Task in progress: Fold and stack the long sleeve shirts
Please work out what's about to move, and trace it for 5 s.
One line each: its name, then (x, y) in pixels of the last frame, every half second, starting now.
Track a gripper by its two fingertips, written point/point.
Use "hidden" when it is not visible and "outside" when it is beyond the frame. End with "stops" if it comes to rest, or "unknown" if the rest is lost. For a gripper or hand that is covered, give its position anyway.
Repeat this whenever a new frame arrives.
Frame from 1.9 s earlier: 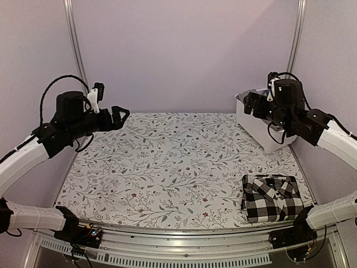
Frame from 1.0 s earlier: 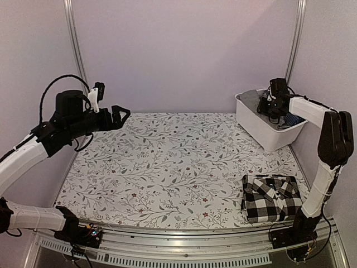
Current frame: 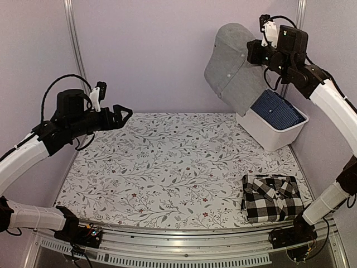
gray long sleeve shirt: (235, 68) (217, 101) (200, 134) (182, 167) (181, 167) (180, 167) (179, 165) (176, 163) (181, 160) (199, 156) (203, 142)
robot's left gripper: (114, 115)/(131, 112) (113, 115)/(131, 112) (124, 132)/(141, 130) (156, 164)/(174, 168) (185, 191)/(203, 201) (190, 193)/(190, 193) (188, 181)/(188, 181) (173, 182)/(173, 182) (175, 182)/(175, 182) (200, 157)/(200, 157) (171, 176)/(176, 175)
robot's right gripper: (249, 45)/(250, 45) (201, 59)/(202, 59) (180, 128)/(195, 124) (209, 152)/(226, 151) (224, 143)/(241, 146) (222, 144)/(239, 146) (211, 145)/(227, 147) (203, 151)/(219, 154) (199, 148)/(210, 150) (208, 118)/(208, 118) (173, 102)/(183, 102)

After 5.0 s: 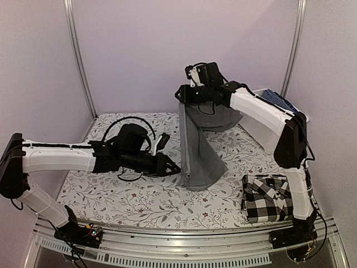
gray long sleeve shirt: (204, 141) (189, 158) (190, 155) (189, 158) (187, 170) (187, 181) (187, 181) (187, 181) (186, 176) stops
robot's left gripper: (176, 171)/(180, 170) (146, 167)/(156, 164) (173, 163)/(183, 162) (177, 169)/(184, 170) (166, 183)/(170, 184) (168, 175)/(174, 176) (178, 156)/(184, 158) (166, 156)/(173, 158) (155, 161)/(162, 162) (158, 165)/(167, 165) (173, 167)/(185, 166)
robot's right gripper: (177, 96)/(185, 96) (179, 127)/(194, 126) (212, 162)/(226, 160) (219, 163)/(229, 163) (220, 181)/(220, 181) (217, 189)/(233, 189) (216, 170)/(231, 168) (211, 164)/(215, 163) (180, 111)/(182, 111) (175, 129)/(192, 124) (200, 139)/(218, 136)

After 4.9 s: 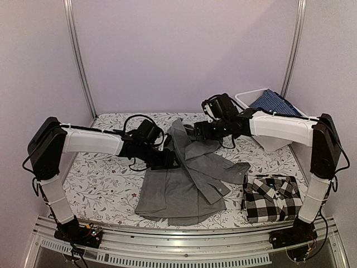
gray long sleeve shirt: (186, 177) (186, 177) (186, 177) (185, 176) (183, 170) (181, 161) (180, 157) (180, 160) (179, 163) stops
robot's left gripper: (169, 167)/(180, 166) (186, 176)/(196, 175) (191, 175)/(192, 175) (190, 172)/(190, 172) (153, 136)/(153, 136) (97, 99)/(97, 99) (87, 97)/(87, 97) (88, 102)/(88, 102) (115, 113)/(115, 113) (151, 123)/(151, 123) (154, 131)/(154, 131)
robot's right gripper: (195, 133)/(213, 131) (230, 152)/(249, 152) (239, 163)/(255, 167) (236, 169)/(244, 171) (243, 138)/(243, 138) (271, 84)/(271, 84) (271, 68)/(271, 68) (268, 71)/(268, 71) (231, 120)/(233, 120) (209, 144)/(211, 144) (205, 157)/(208, 157)

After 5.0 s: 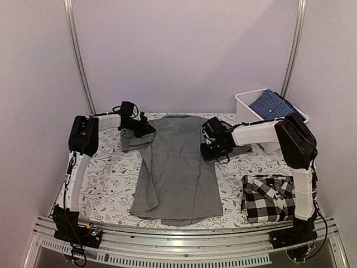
gray long sleeve shirt: (178, 166) (180, 163) (182, 163) (183, 163) (183, 164) (180, 165) (173, 167) (167, 168) stops
robot's left gripper: (154, 131)/(154, 131) (141, 128)/(142, 127) (128, 120)/(129, 120) (145, 157)/(145, 157) (141, 161)/(141, 161) (132, 160)/(132, 160) (124, 161)/(124, 161) (119, 160)/(122, 159) (127, 139)/(134, 137) (129, 145)/(137, 144) (133, 140)/(133, 140)
robot's right gripper: (205, 157)/(208, 157) (214, 148)/(216, 148) (220, 148)/(223, 147) (220, 152)/(222, 151) (220, 153)/(223, 152) (222, 153)/(225, 153) (219, 158)/(222, 158) (222, 153)/(227, 153) (217, 149)/(226, 149) (215, 147)/(226, 147) (212, 148)/(223, 148)

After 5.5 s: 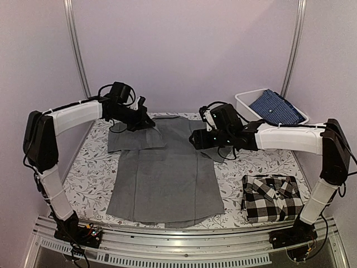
robot's left gripper: (154, 125)/(154, 125) (163, 123)/(163, 123) (163, 123)/(164, 123) (138, 136)/(144, 132) (115, 197)/(121, 195) (105, 208)/(110, 206) (107, 211)/(110, 210) (110, 204)/(110, 204) (108, 205)/(112, 203) (109, 207)/(116, 205) (121, 202)/(121, 202)
robot's right gripper: (190, 140)/(204, 137) (164, 132)/(177, 126) (164, 127)/(164, 127) (163, 119)/(163, 119) (167, 116)/(167, 116) (165, 118)/(165, 118) (165, 117)/(165, 117) (167, 109)/(167, 109) (174, 96)/(174, 96) (172, 98)/(172, 98) (174, 106)/(174, 106)

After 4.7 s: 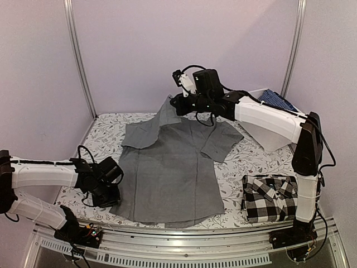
gray long sleeve shirt: (171, 166) (172, 165) (173, 163) (178, 160) (181, 160) (182, 161) (182, 164) (182, 167) stops
robot's left gripper: (113, 206)/(117, 205) (119, 202)/(119, 202) (113, 196)/(113, 196) (139, 187)/(139, 187) (159, 193)/(159, 193) (164, 198)/(164, 198) (162, 194)/(170, 195) (138, 164)/(144, 162) (137, 158)/(142, 155) (137, 159)/(142, 157) (137, 162)/(141, 160)
robot's right gripper: (172, 102)/(172, 102) (174, 102)/(174, 102) (178, 84)/(178, 84) (189, 80)/(189, 80) (205, 81)/(205, 81) (207, 81)/(207, 81) (198, 96)/(198, 96) (181, 113)/(181, 113) (156, 152)/(156, 152) (151, 167)/(151, 167) (149, 175)/(149, 175)

